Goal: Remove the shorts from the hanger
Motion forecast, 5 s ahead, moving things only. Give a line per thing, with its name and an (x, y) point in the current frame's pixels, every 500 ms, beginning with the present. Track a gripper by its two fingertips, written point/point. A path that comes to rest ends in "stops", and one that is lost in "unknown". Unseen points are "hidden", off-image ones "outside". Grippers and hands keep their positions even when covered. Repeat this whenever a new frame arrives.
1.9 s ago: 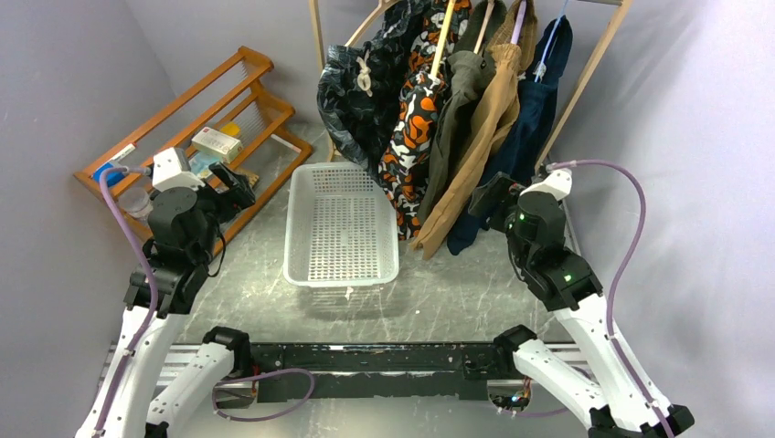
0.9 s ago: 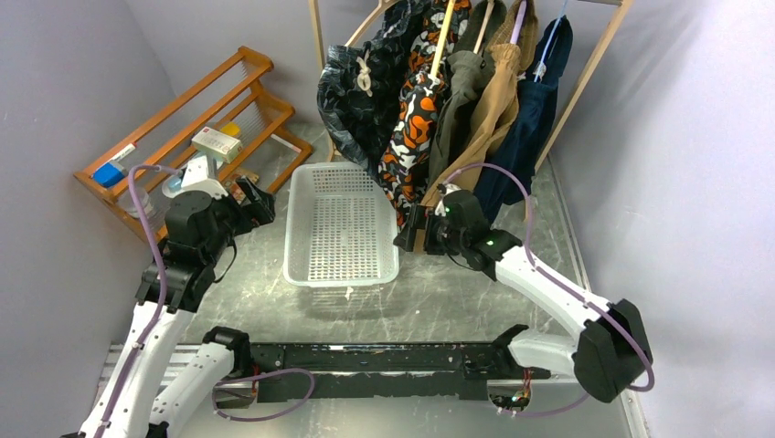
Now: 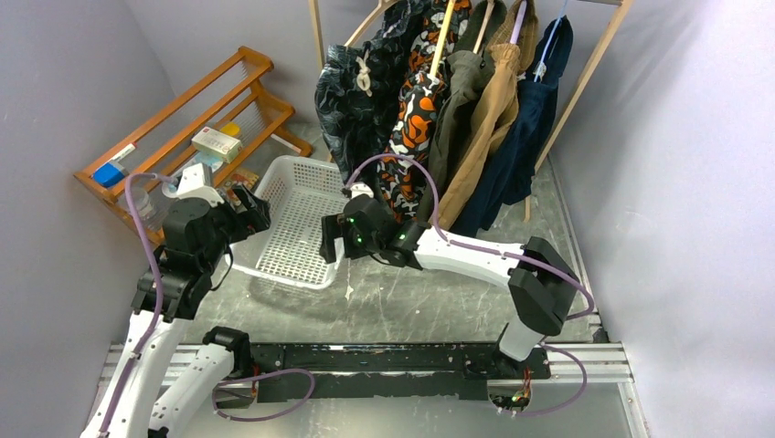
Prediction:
white plastic basket: (292, 223) (286, 220) (271, 223) stops
light blue wire hanger: (549, 51) (549, 51) (549, 51) (549, 51) (549, 51) (549, 51) (549, 51) (549, 51) (549, 51) (553, 51) (566, 55)
robot's left gripper: (232, 214)/(267, 203) (229, 220)/(265, 207) (242, 224)/(277, 210) (242, 221)/(276, 208) (250, 218)/(283, 206) (247, 212)/(279, 200) (248, 216)/(281, 206) (231, 224)/(267, 215) stops
robot's right gripper: (321, 251)/(353, 243) (303, 247)/(334, 243) (286, 256)/(315, 250) (321, 241)/(353, 234) (414, 232)/(452, 234) (490, 203)/(525, 221) (527, 153)/(558, 180) (541, 90)/(569, 109) (526, 85)/(550, 101) (536, 90)/(547, 96) (548, 85)/(552, 87)

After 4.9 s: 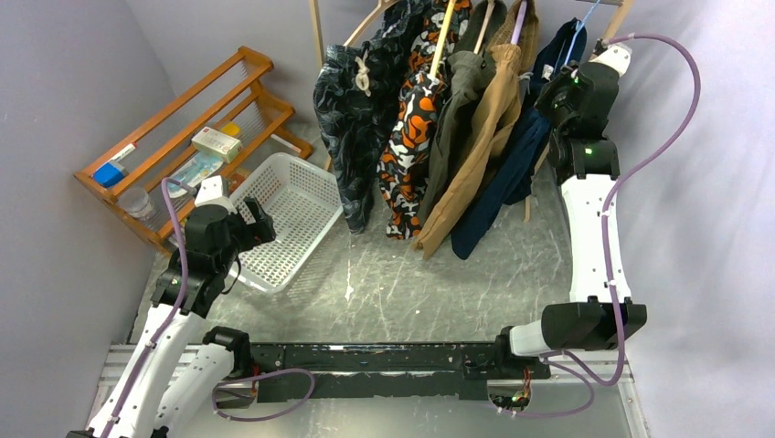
navy blue shorts: (519, 144) (524, 141) (527, 139) (529, 142) (506, 203) (480, 239) (430, 265) (416, 271) (399, 278) stops
light blue wire hanger: (566, 56) (569, 52) (574, 51) (578, 60) (540, 142) (475, 200) (424, 208) (401, 202) (360, 216) (360, 224) (358, 224)
robot's left gripper: (234, 228)/(270, 218) (234, 228)/(270, 218) (234, 228)/(270, 218) (233, 227)/(269, 218) (233, 227)/(269, 217) (250, 224)/(283, 216) (260, 210)/(292, 210) (271, 184)/(300, 186) (308, 206)/(326, 211) (341, 195)/(356, 203) (370, 187)/(377, 191)
robot's right gripper: (548, 86)/(551, 89) (554, 85)/(558, 86) (558, 82)/(562, 83) (562, 96)/(566, 98) (531, 185)/(534, 186) (479, 244)/(482, 244) (457, 255)/(458, 253) (419, 236)/(420, 235) (393, 239)/(395, 237) (390, 253)/(392, 252) (391, 253)/(392, 252)

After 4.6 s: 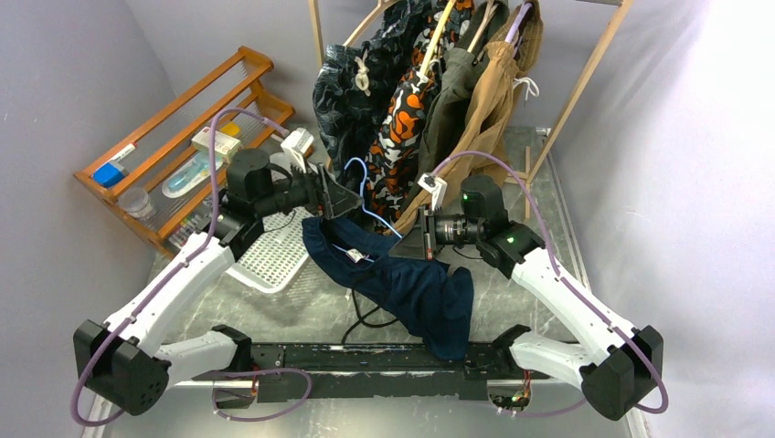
navy blue shorts: (397, 282) (395, 279) (392, 275) (390, 272) (390, 274) (390, 276) (388, 274) (386, 274) (383, 276) stops
light blue wire hanger: (360, 226) (358, 223) (356, 219) (354, 215) (355, 218) (357, 221) (364, 221) (370, 220) (373, 216) (375, 212) (379, 221)
robot's left gripper: (346, 192)/(363, 200) (367, 188)/(375, 193) (366, 195)/(367, 195) (362, 179)/(362, 179) (368, 185)/(369, 185) (368, 187)/(369, 188) (367, 194)/(368, 195) (353, 190)/(355, 190) (354, 188)/(355, 189) (355, 183)/(357, 184) (368, 191)/(370, 191)
robot's right gripper: (390, 253)/(392, 252) (392, 252)/(393, 251) (393, 252)/(396, 250) (413, 215)/(435, 211) (420, 220)/(435, 218) (405, 238)/(420, 234) (434, 233)/(434, 233) (467, 227)/(468, 227) (465, 233)/(466, 233) (463, 226)/(493, 231) (442, 239)/(468, 224)

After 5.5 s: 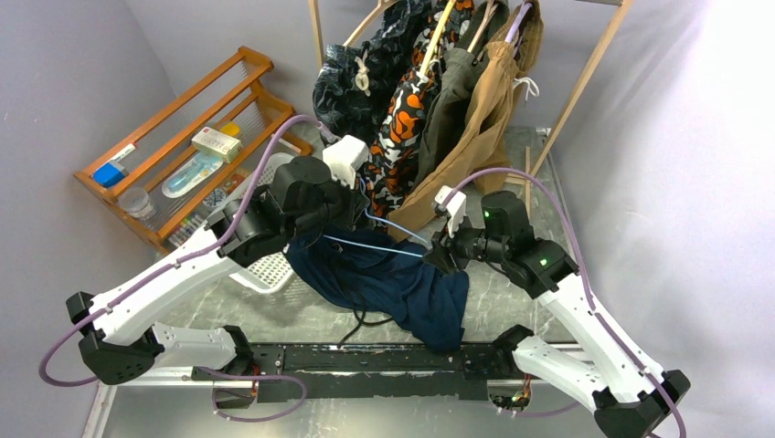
navy blue shorts: (380, 279) (384, 281) (387, 277) (387, 275) (388, 275) (393, 277) (402, 283) stops
light blue wire hanger: (369, 226) (380, 223) (390, 213) (392, 212) (394, 206) (419, 181) (482, 142) (555, 160) (572, 162) (564, 137) (555, 112)
robot's left gripper: (368, 200)/(369, 200) (352, 191)/(382, 206) (308, 208)/(346, 209) (294, 221)/(332, 214) (304, 217)/(336, 210) (335, 212)/(336, 212) (388, 249)/(389, 249) (385, 248)/(401, 256) (375, 240)/(397, 249) (362, 232)/(390, 241) (350, 230)/(382, 238)
robot's right gripper: (423, 257)/(431, 244) (433, 254)/(434, 254) (448, 253)/(448, 252) (450, 252)/(450, 252) (452, 254)/(453, 254) (467, 238)/(468, 238) (516, 226)/(516, 226) (560, 243)/(560, 243) (567, 246)/(568, 246) (540, 218)/(540, 218) (524, 204)/(525, 204)

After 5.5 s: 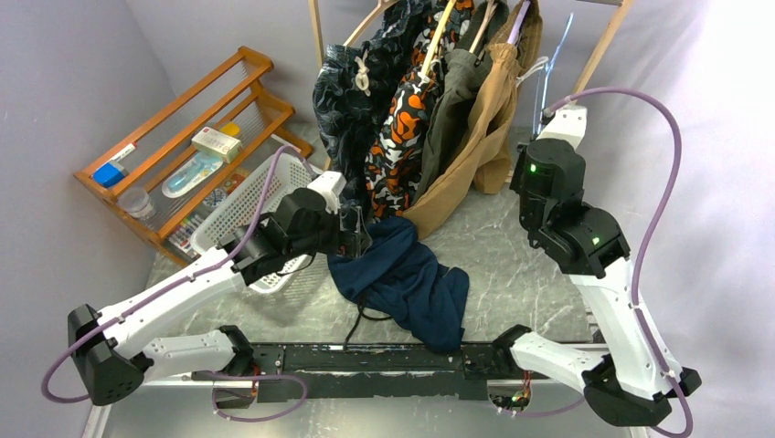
light blue wire hanger: (545, 85) (553, 81) (565, 71) (580, 51) (581, 47) (572, 55) (572, 64) stops
robot's left gripper: (338, 233)/(371, 241) (332, 236)/(365, 245) (331, 235)/(363, 244) (329, 235)/(362, 242) (331, 236)/(363, 243) (331, 236)/(363, 243) (337, 237)/(369, 242) (360, 253)/(391, 260) (393, 264)/(423, 277) (394, 275)/(396, 275) (343, 272)/(345, 272)
robot's right gripper: (532, 158)/(532, 158) (545, 146)/(546, 146) (559, 137)/(559, 137) (560, 114)/(561, 114) (567, 102)/(567, 102) (538, 120)/(574, 128) (532, 189)/(572, 208) (478, 251)/(502, 270) (476, 253)/(502, 272) (474, 252)/(498, 271) (472, 246)/(497, 264)

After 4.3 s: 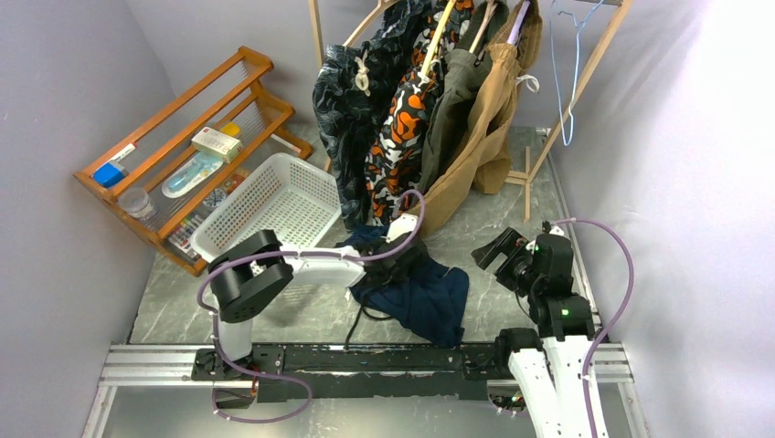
navy blue shorts: (406, 288) (395, 286) (384, 283) (387, 289) (396, 290) (392, 279) (357, 249) (304, 199) (286, 186) (298, 205) (297, 209)
robot's left gripper: (397, 272)/(399, 273) (353, 287)/(355, 287) (352, 257)/(355, 258) (369, 287)/(397, 304) (381, 296)/(404, 313) (398, 299)/(403, 301) (348, 239)/(356, 240) (290, 159)/(300, 159) (289, 188)/(297, 188) (302, 196)/(309, 196) (286, 182)/(314, 182)

